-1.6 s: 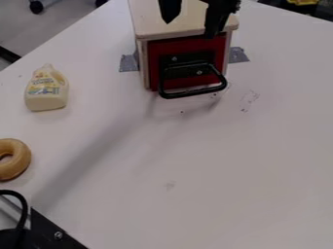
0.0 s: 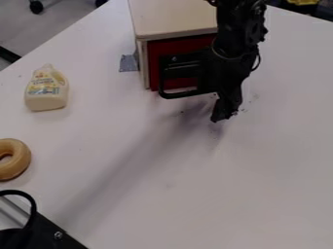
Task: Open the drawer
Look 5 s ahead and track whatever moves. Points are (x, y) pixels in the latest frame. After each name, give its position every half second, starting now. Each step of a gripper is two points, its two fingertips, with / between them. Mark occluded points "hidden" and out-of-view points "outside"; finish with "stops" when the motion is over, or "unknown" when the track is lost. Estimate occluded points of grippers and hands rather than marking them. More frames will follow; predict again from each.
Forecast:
red drawer with black handle: (184, 53) (184, 53) (184, 53) (183, 56) (181, 60) (183, 69) (185, 78) (189, 84) (191, 87) (189, 89) (186, 90)
black robot gripper: (203, 94)/(215, 121) (202, 94)/(208, 110) (202, 97)/(204, 105) (199, 102)/(201, 109) (197, 109)/(199, 116) (201, 121)/(203, 129) (204, 132)/(207, 141) (211, 140)/(214, 149) (214, 145)/(217, 154) (210, 149)/(213, 158) (204, 146)/(210, 158)

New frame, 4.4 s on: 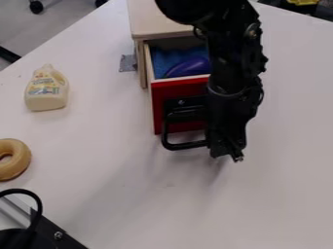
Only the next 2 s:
black robot gripper: (211, 149)/(214, 157) (205, 148)/(209, 159) (201, 135)/(212, 152) (198, 121)/(215, 146) (194, 107)/(217, 139)

